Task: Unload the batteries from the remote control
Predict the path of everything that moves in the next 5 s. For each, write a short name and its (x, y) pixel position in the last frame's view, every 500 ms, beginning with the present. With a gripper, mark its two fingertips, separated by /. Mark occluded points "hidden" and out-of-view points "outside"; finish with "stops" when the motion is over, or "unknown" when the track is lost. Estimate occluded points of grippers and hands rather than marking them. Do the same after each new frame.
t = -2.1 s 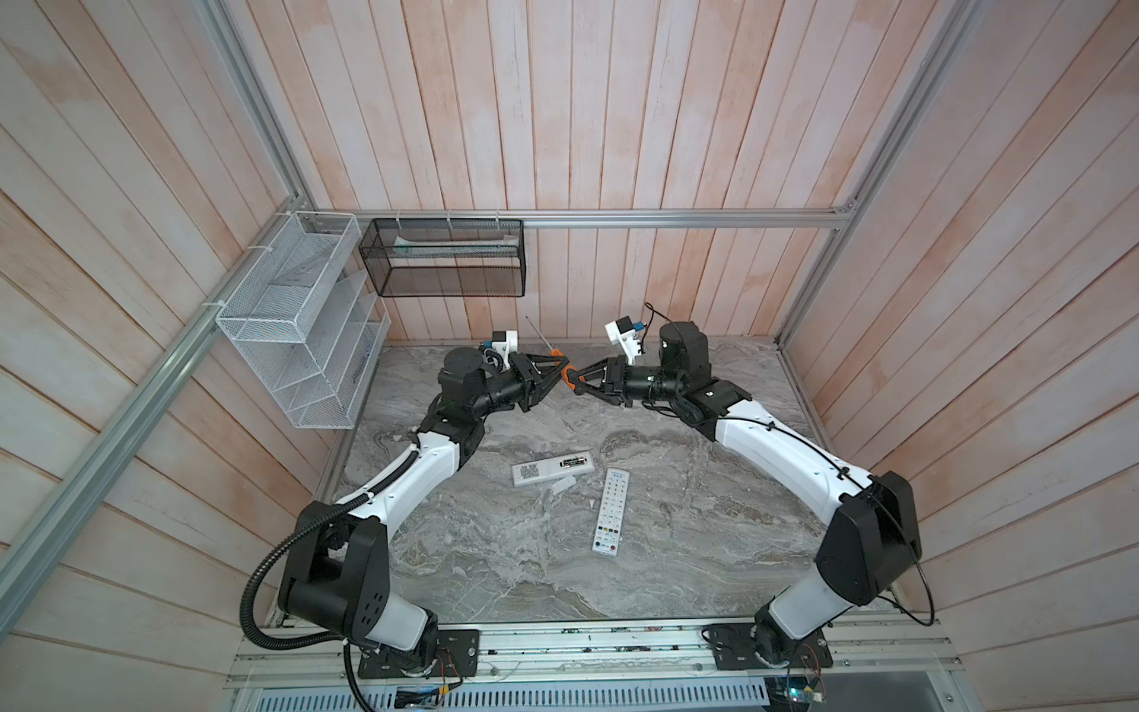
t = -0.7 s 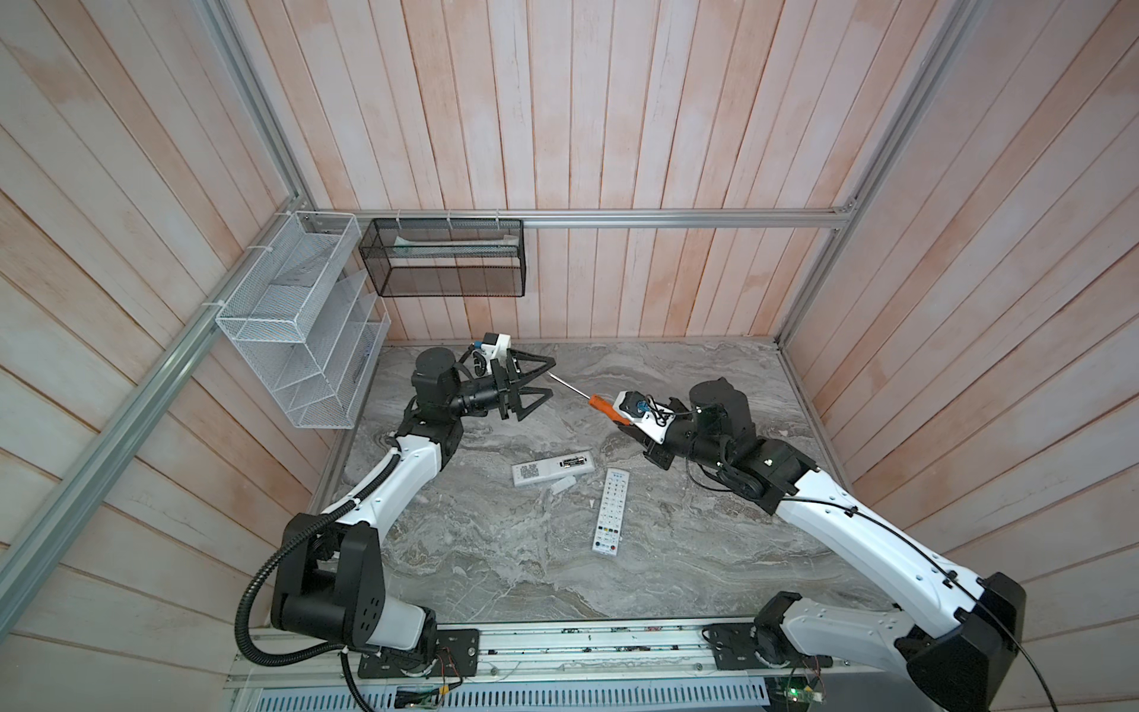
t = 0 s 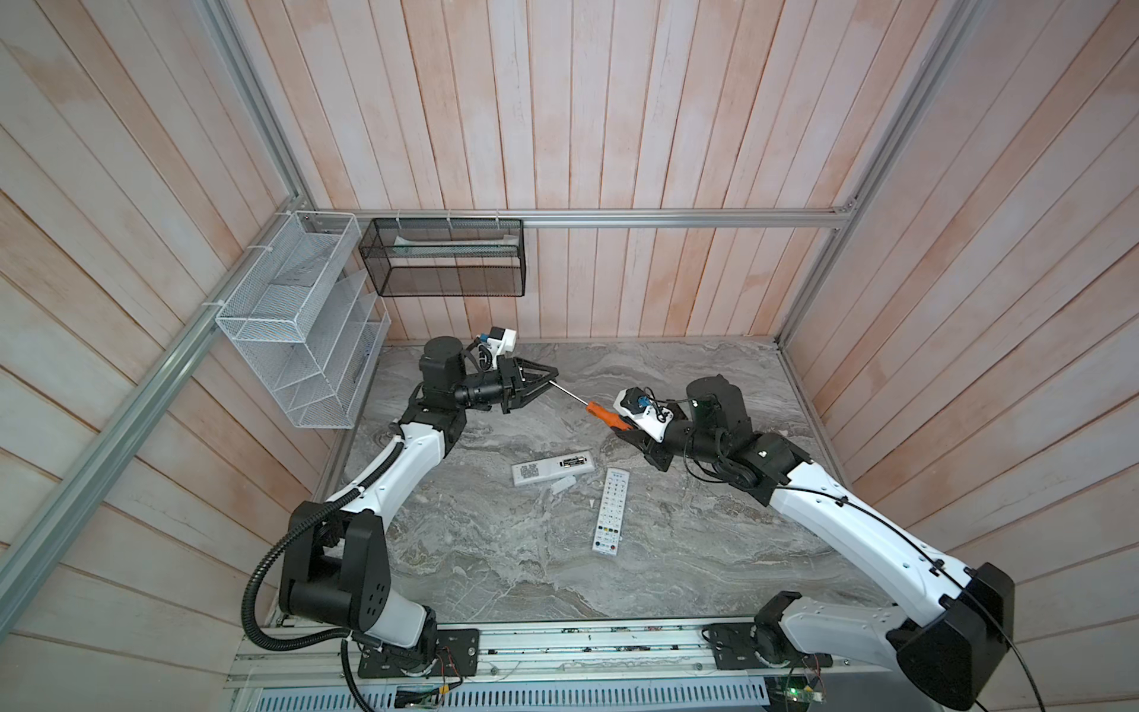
orange-handled screwdriver: (594, 408) (594, 404) (598, 402) (601, 395) (603, 391) (606, 395) (608, 397) (607, 398) (607, 399) (621, 384) (636, 414)
robot's left gripper: (555, 380)/(557, 372) (555, 378)/(555, 377) (554, 378)/(555, 378) (554, 367)/(554, 366) (554, 367)/(554, 366) (560, 370)/(560, 369) (567, 373)/(567, 372) (567, 373)/(567, 372) (567, 374)/(567, 373) (547, 405)/(560, 378) (534, 446)/(570, 456)
robot's right gripper: (618, 433)/(624, 420) (616, 430)/(622, 418) (615, 423)/(642, 389) (648, 390)/(658, 400) (634, 392)/(634, 407) (622, 391)/(620, 402) (619, 394)/(616, 402) (616, 398)/(615, 404) (613, 401)/(612, 406) (626, 395)/(628, 401) (646, 412)/(655, 416)

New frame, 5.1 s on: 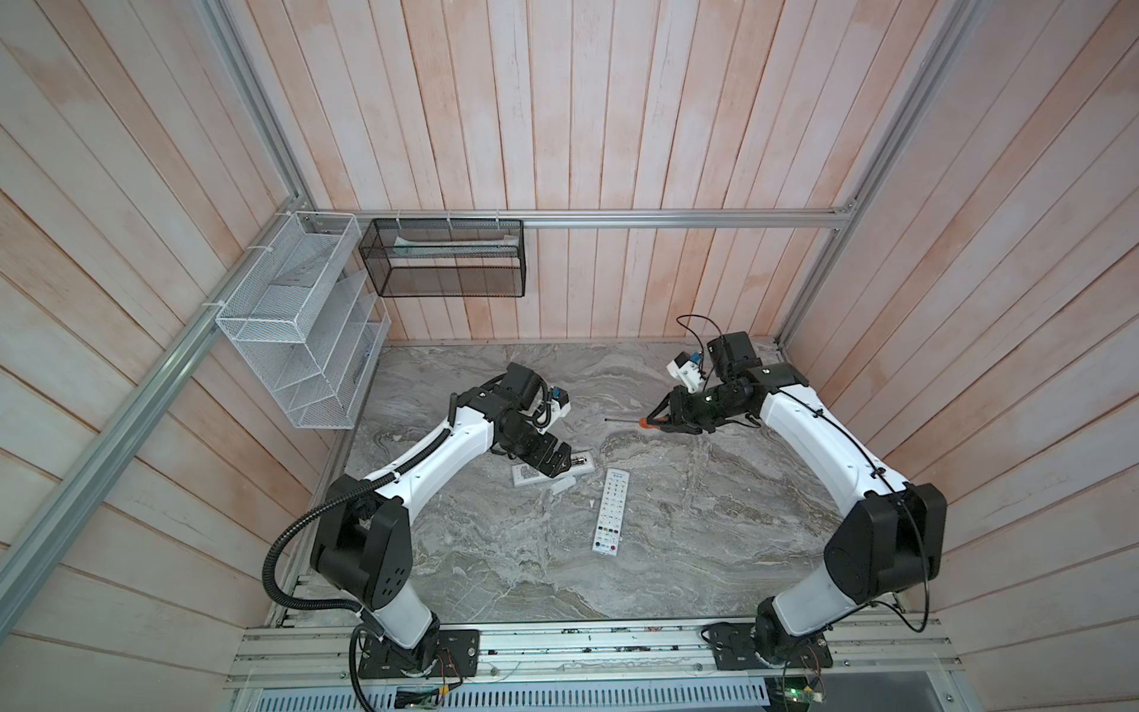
orange-handled screwdriver: (639, 422) (634, 422) (631, 420) (629, 421) (629, 430) (631, 450) (631, 457) (632, 459) (633, 461) stops
white remote with open battery compartment: (553, 468) (553, 468) (554, 467) (557, 467) (562, 471) (571, 477) stops
small dark battery: (571, 461) (571, 461) (572, 460) (574, 460) (580, 464) (590, 471) stops
small dark battery: (571, 465) (571, 465) (572, 464) (574, 464) (580, 468) (590, 475) stops
robot's left gripper: (535, 447)/(568, 468) (518, 456)/(538, 490) (524, 463)/(536, 492) (529, 467)/(536, 486) (535, 470)/(540, 490) (544, 474)/(548, 494) stops
robot's right gripper: (648, 420)/(657, 424) (644, 419)/(653, 423) (642, 418)/(651, 422) (640, 415)/(648, 419) (643, 433)/(652, 437) (637, 452)/(649, 455) (636, 449)/(647, 451) (637, 459)/(648, 459) (641, 455)/(652, 455) (644, 466)/(655, 466) (643, 466)/(654, 466)

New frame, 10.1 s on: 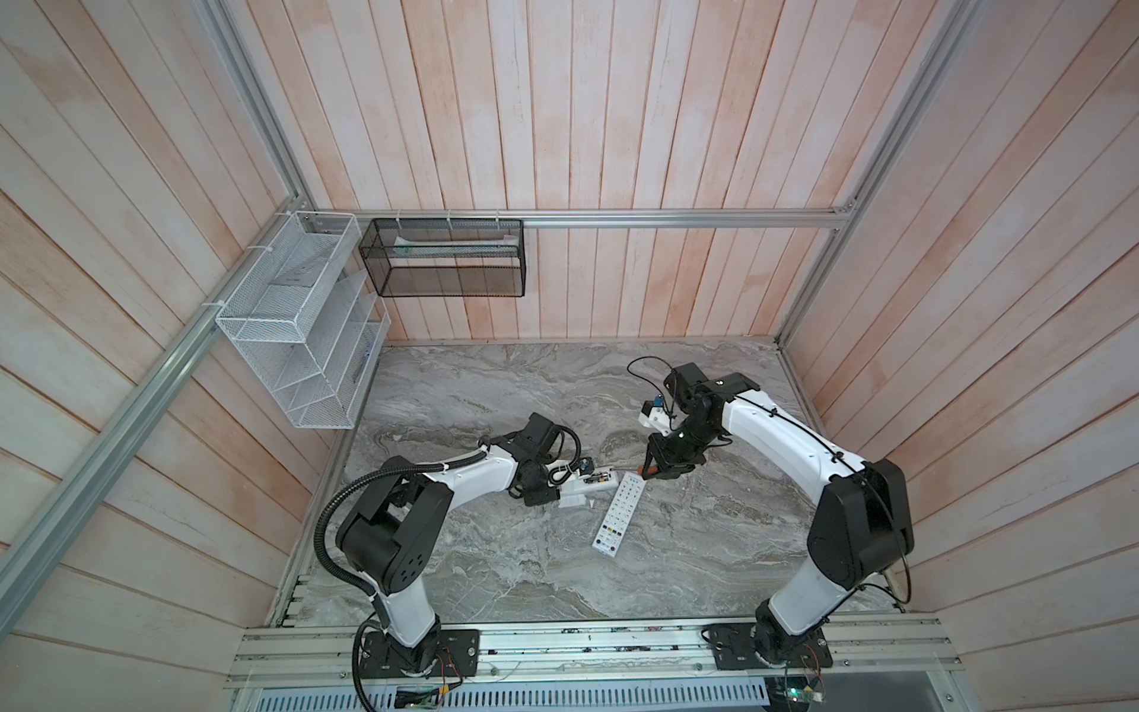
orange-handled screwdriver: (637, 473) (637, 475) (638, 475) (639, 476) (638, 477) (634, 477) (634, 477) (630, 476) (626, 480) (626, 487) (628, 494)
small dark battery: (596, 481) (596, 481) (596, 481) (596, 481) (596, 481) (596, 481) (596, 481) (596, 481) (591, 487) (596, 510) (600, 520)
robot's right gripper: (644, 477)/(654, 476) (642, 480)/(653, 480) (644, 483)/(654, 483) (644, 483)/(655, 483) (643, 484)/(654, 484) (638, 484)/(648, 484) (640, 483)/(650, 483) (636, 481)/(647, 482) (626, 484)/(636, 487) (627, 495)/(637, 499) (628, 518)/(636, 521)

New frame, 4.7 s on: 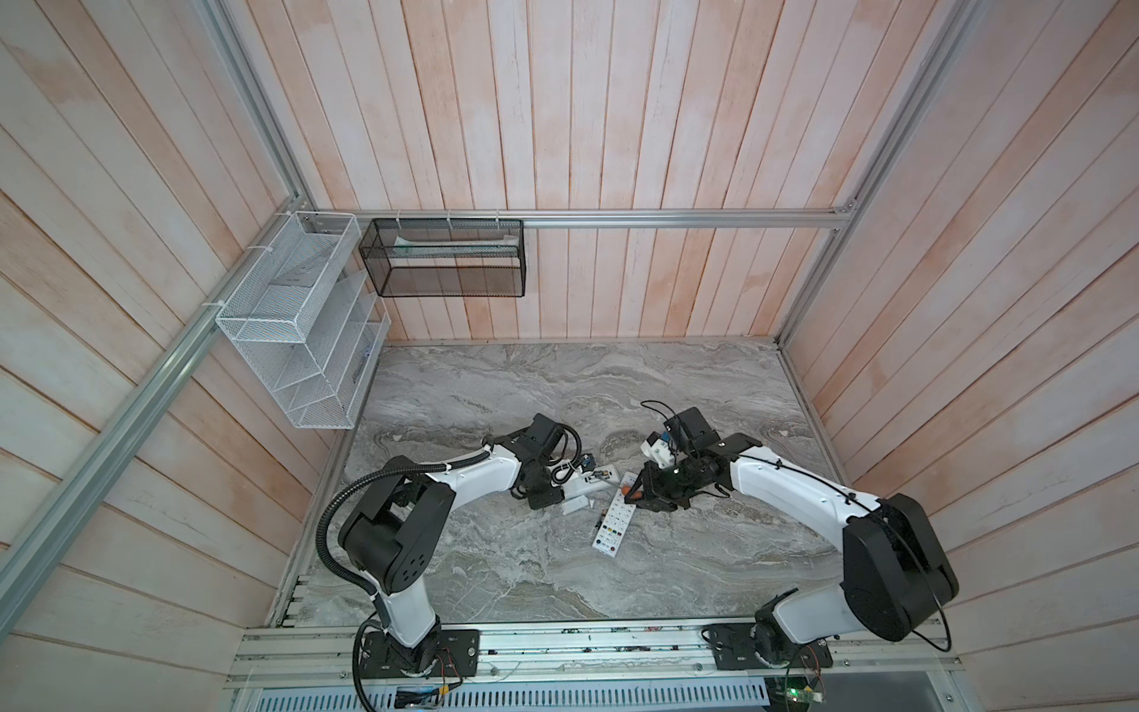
orange-handled screwdriver: (626, 490) (628, 497) (634, 489) (637, 461) (636, 434) (640, 413) (644, 392) (640, 378) (621, 379) (604, 382) (599, 383)
small dark battery: (596, 472) (593, 463) hidden hidden (571, 445) stops
robot's left gripper: (553, 482)/(559, 502) (554, 484)/(560, 503) (555, 483)/(562, 502) (560, 481)/(567, 504) (558, 464)/(570, 490) (549, 408)/(576, 405) (557, 415)/(563, 386) (577, 399)/(572, 363) (597, 385)/(596, 355) (607, 381)/(609, 364) (605, 384)/(606, 370)
robot's right gripper: (626, 500)/(636, 504) (629, 518)/(638, 521) (635, 509)/(645, 512) (637, 456)/(646, 459) (637, 440)/(645, 442) (643, 401)/(652, 402) (654, 397)/(663, 397) (644, 387)/(653, 386) (623, 394)/(631, 392) (603, 398)/(611, 396) (598, 395)/(606, 393)

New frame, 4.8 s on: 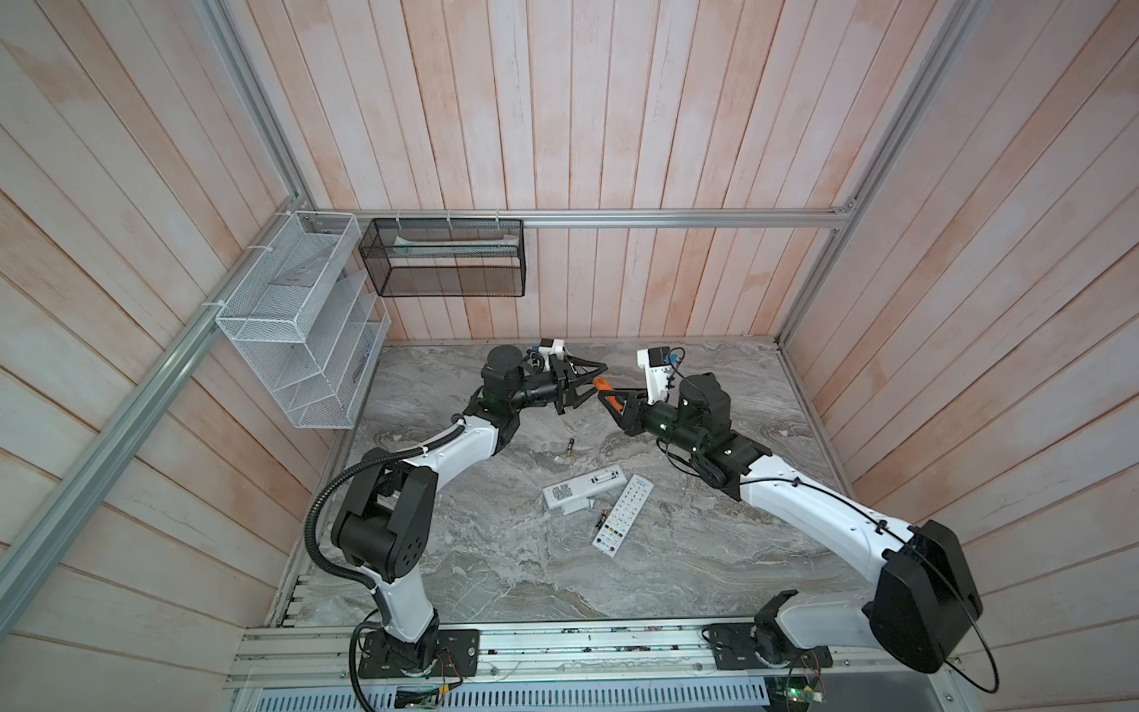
orange-handled screwdriver: (600, 383) (598, 384) (596, 386) (545, 409) (516, 506) stops
robot's left gripper: (605, 381)/(607, 367) (604, 381)/(606, 374) (601, 385)/(603, 378) (544, 401)/(549, 396) (514, 488)/(522, 487) (514, 501)/(523, 500) (509, 504)/(525, 503) (506, 494)/(530, 493) (526, 469)/(556, 464) (532, 478)/(561, 472) (532, 479)/(560, 474)
robot's right gripper: (599, 394)/(607, 392) (598, 394)/(605, 393) (595, 398)/(605, 397) (626, 393)/(650, 393) (664, 388)/(689, 403) (684, 400)/(704, 424) (684, 402)/(704, 425) (680, 404)/(700, 427) (659, 446)/(689, 470) (621, 483)/(661, 492) (649, 514)/(648, 467)

